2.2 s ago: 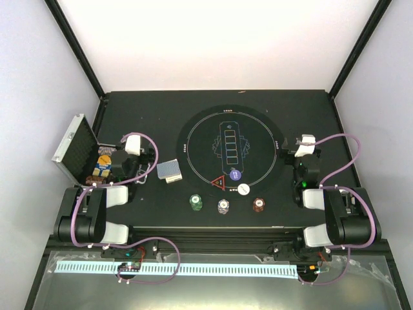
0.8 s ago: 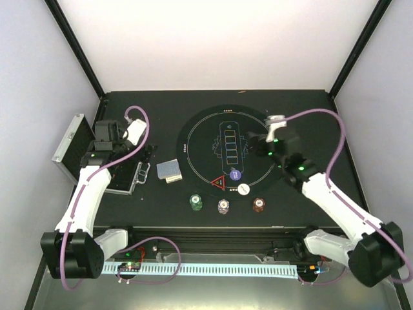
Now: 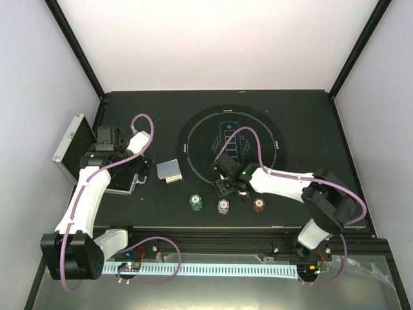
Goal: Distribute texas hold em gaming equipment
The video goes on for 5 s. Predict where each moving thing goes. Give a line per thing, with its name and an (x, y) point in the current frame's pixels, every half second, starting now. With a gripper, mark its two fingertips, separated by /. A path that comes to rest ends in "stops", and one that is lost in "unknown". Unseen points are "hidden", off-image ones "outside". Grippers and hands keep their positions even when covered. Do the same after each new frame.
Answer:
red triangular all-in marker: (219, 182) hidden hidden hidden (193, 149) stops
robot's left gripper: (138, 149)/(156, 163) (139, 150)/(157, 163) (138, 147)/(157, 161) (135, 147)/(154, 159) (133, 149)/(152, 161) (132, 149)/(151, 160) (131, 149)/(151, 160) (131, 146)/(151, 157) (132, 146)/(152, 157) stops
robot's right gripper: (216, 188)/(229, 181) (218, 190)/(227, 185) (213, 183)/(221, 178) (196, 160)/(203, 156) (198, 158)/(209, 152) (225, 177)/(238, 172) (229, 181)/(240, 177) (233, 176)/(243, 174) (231, 145)/(239, 143) (224, 125)/(232, 123) (227, 155)/(241, 150)

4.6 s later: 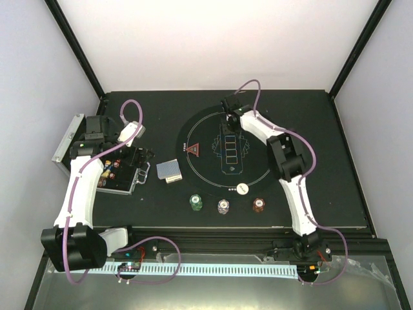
white dealer button: (242, 189) hidden hidden hidden hidden hidden hidden hidden (264, 174) stops
robot's right gripper: (226, 131)/(236, 129) (229, 173)/(243, 167) (237, 187)/(250, 182) (236, 188)/(249, 183) (237, 190)/(250, 185) (242, 192)/(249, 189) (255, 179)/(261, 178) (248, 170)/(260, 167) (188, 195)/(207, 181) (187, 206)/(203, 192) (189, 204)/(203, 192)

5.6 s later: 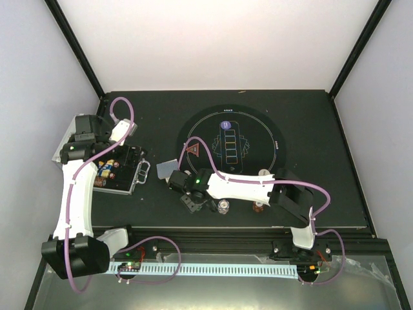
robot's right gripper: (191, 204)/(203, 194) (192, 202)/(201, 195) (191, 200)/(199, 193) (192, 165)/(201, 160) (203, 159)/(211, 154) (201, 161)/(209, 157) (199, 159)/(214, 152) (189, 197)/(206, 183) (189, 205)/(205, 192) (191, 206)/(203, 196) (190, 204)/(201, 195)

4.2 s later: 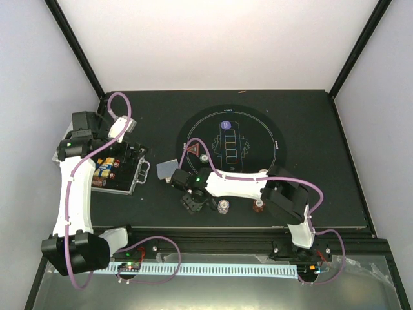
robot's right gripper: (190, 206)/(204, 195) (190, 205)/(202, 195) (190, 204)/(200, 195) (191, 202)/(199, 196) (190, 197)/(198, 190) (215, 133)/(225, 130) (235, 123)/(244, 122) (233, 129)/(242, 128) (231, 122)/(247, 121) (195, 186)/(213, 174) (191, 210)/(207, 196)

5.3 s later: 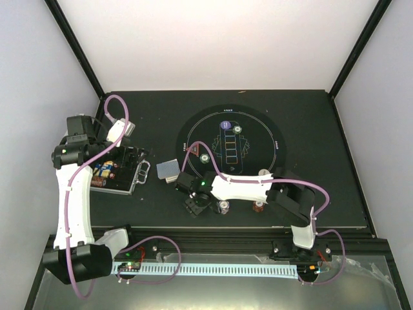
robot's right gripper: (192, 210)/(205, 198) (192, 207)/(202, 198) (193, 207)/(202, 199) (193, 205)/(201, 198) (213, 176)/(222, 171) (243, 174)/(253, 172) (244, 175)/(254, 173) (242, 174)/(257, 170) (213, 192)/(230, 184) (213, 205)/(229, 196) (218, 207)/(230, 201)

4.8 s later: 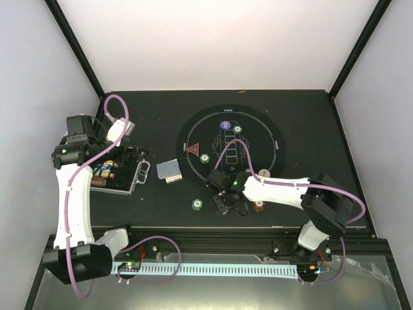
robot's right gripper: (217, 207)/(231, 200) (218, 206)/(228, 201) (213, 202)/(222, 197) (215, 203)/(226, 197) (213, 208)/(228, 198) (218, 210)/(230, 203) stops

